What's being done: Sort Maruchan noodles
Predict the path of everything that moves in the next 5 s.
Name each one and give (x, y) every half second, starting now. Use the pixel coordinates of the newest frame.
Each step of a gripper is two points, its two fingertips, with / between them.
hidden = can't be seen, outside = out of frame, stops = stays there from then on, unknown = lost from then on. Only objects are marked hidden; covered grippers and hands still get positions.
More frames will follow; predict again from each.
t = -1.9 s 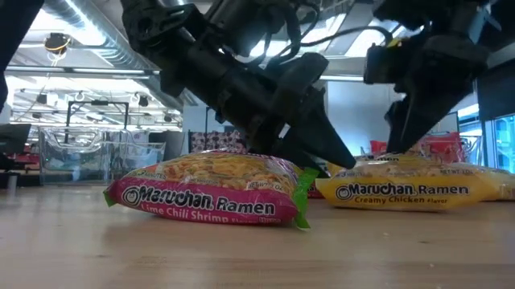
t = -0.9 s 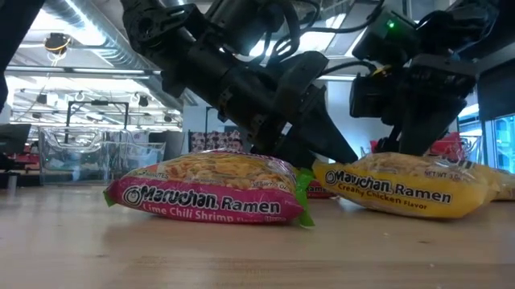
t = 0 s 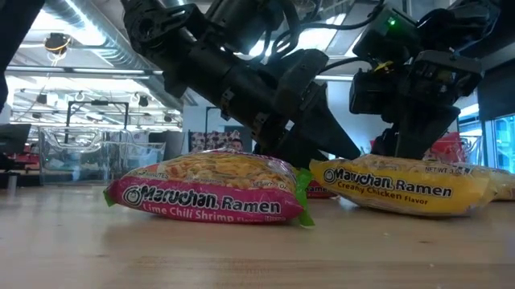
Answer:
yellow creamy chicken ramen packet: (402, 185) (396, 185) (390, 182) (383, 172) (375, 159) (383, 167) (396, 182) (398, 184) (397, 180) (394, 175) (393, 174)
robot's left gripper: (338, 172)/(359, 159) (338, 171)/(359, 158) (311, 146)/(328, 134) (309, 146)/(325, 136) (309, 147)/(325, 137) (308, 147)/(325, 137) (311, 142)/(331, 130) (352, 134)/(377, 111) (347, 183)/(380, 182) (338, 187)/(369, 193) (338, 186)/(370, 192)
robot's right gripper: (397, 173)/(386, 189) (390, 176)/(383, 185) (383, 176)/(379, 179) (373, 148)/(370, 152) (369, 136)/(369, 136) (377, 99)/(376, 99) (382, 109)/(382, 109) (396, 146)/(392, 149) (394, 146)/(388, 149) (388, 129)/(388, 148) (375, 154)/(379, 176)

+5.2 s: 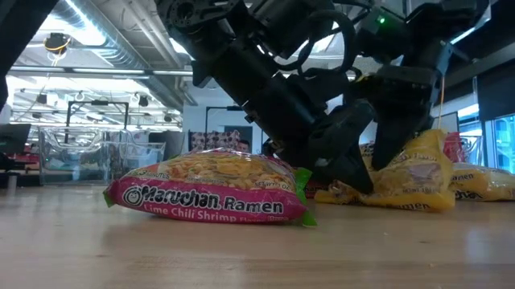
yellow creamy chicken ramen packet: (393, 174) (396, 151) (400, 127) hidden hidden hidden hidden hidden hidden hidden hidden
clear plastic bin: hidden hidden hidden hidden hidden hidden hidden hidden (513, 120) (509, 138) (509, 138)
robot's left gripper: (338, 186)/(370, 192) (341, 181)/(373, 187) (343, 134)/(377, 127) (345, 123)/(382, 108) (356, 112)/(398, 90) (358, 112)/(399, 90) (358, 112)/(400, 91) (359, 112)/(399, 92) (360, 111)/(401, 92) (365, 106)/(408, 82) (365, 106)/(408, 83)
robot's right gripper: (376, 170)/(378, 189) (374, 173)/(372, 179) (391, 122)/(385, 130) outside outside outside outside outside outside outside outside

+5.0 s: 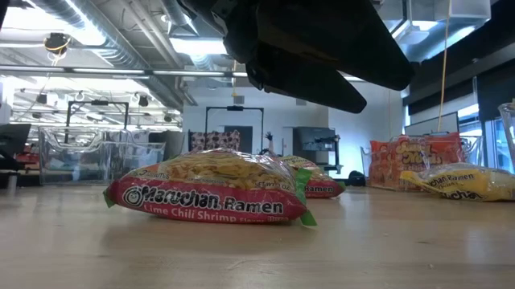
yellow creamy chicken ramen packet: (467, 182) (467, 182) (467, 182) (467, 182) (467, 182) (467, 182) (467, 182) (455, 183) (430, 183) (422, 184) (422, 184)
robot's left gripper: (365, 106)/(408, 83) (369, 102)/(414, 75) (369, 103)/(414, 76) (289, 84)/(310, 49) (39, 60)/outside (86, 72)/(80, 41) (180, 126)/(184, 109) (209, 130)/(218, 117) (211, 128)/(216, 119) (214, 129)/(216, 123) (217, 131)/(221, 125)
robot's right gripper: outside outside outside outside outside/(466, 12) (418, 102)/(419, 93) (451, 147)/(450, 137) (454, 170)/(454, 168) (398, 167)/(399, 168) (383, 148)/(381, 150) (421, 124)/(401, 135)

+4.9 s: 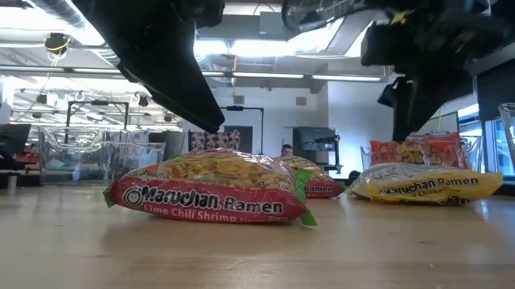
yellow creamy chicken ramen packet: (422, 184) (419, 183) (416, 183) (413, 182) (407, 141) (399, 96) (382, 62) (362, 40) (348, 32) (332, 71) (324, 77)
clear plastic bin: (509, 138) (509, 138) (509, 138) (509, 138) (508, 145) (506, 150) stops
robot's left gripper: (217, 131)/(221, 125) (220, 129)/(224, 123) (222, 126)/(227, 121) (222, 126)/(227, 121) (222, 126)/(227, 121) (247, 107)/(257, 94) (304, 70)/(319, 53) (324, 73)/(340, 57) (332, 64)/(339, 54) (313, 97)/(322, 92) (309, 104)/(318, 100)
robot's right gripper: (414, 131)/(403, 139) (419, 153)/(387, 137) (409, 203)/(383, 165) (395, 188)/(389, 179) (382, 151)/(382, 151) (385, 71)/(385, 71) (371, 28)/(371, 28) outside outside outside/(342, 13) (335, 75)/(322, 84)

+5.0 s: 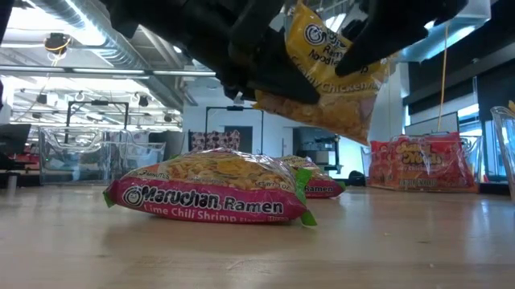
yellow creamy chicken ramen packet: (324, 77) (332, 68) (362, 52) (459, 20) hidden hidden hidden hidden hidden hidden hidden
robot's left gripper: (309, 104)/(318, 100) (310, 105)/(321, 99) (286, 81)/(298, 59) (269, 52)/(279, 10) (274, 54)/(286, 15) (278, 60)/(292, 25) (281, 65)/(295, 33) (281, 66)/(296, 35) (239, 72)/(247, 41) outside outside
robot's right gripper: (335, 75)/(322, 84) (331, 79)/(324, 83) (355, 46)/(346, 53) outside outside outside outside outside outside (424, 27)/(399, 35) (422, 45)/(394, 50)

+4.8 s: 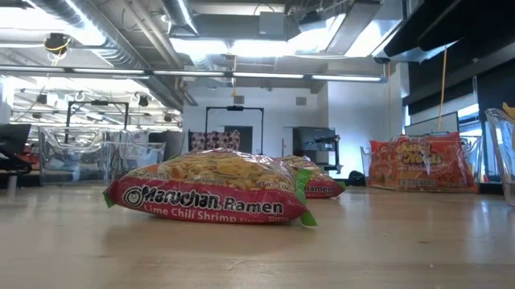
pink lime chili shrimp ramen packet: (209, 188) (209, 188) (209, 188) (209, 188) (209, 188) (209, 188) (214, 188) (220, 187) (218, 184) stops
pink lime chili shrimp ramen packet: hidden hidden (10, 185) (10, 181) (10, 178) (21, 178) (36, 178) hidden hidden hidden hidden
pale yellow and white ramen packet: hidden hidden hidden hidden (3, 193) (5, 193) (40, 195) (77, 199) (70, 200) (62, 200) (64, 202)
robot's left gripper: outside outside outside outside outside outside outside (31, 174)/outside (49, 188)/outside outside outside
robot's right gripper: (421, 46)/(393, 51) (420, 49)/(393, 54) (421, 50)/(393, 55) (422, 50)/(394, 55) (439, 54)/(403, 61) (439, 54)/(403, 61) (414, 89)/(378, 86) (300, 168)/(277, 157) (277, 145)/(278, 132) (266, 44)/(257, 97) (204, 96)/(222, 161)

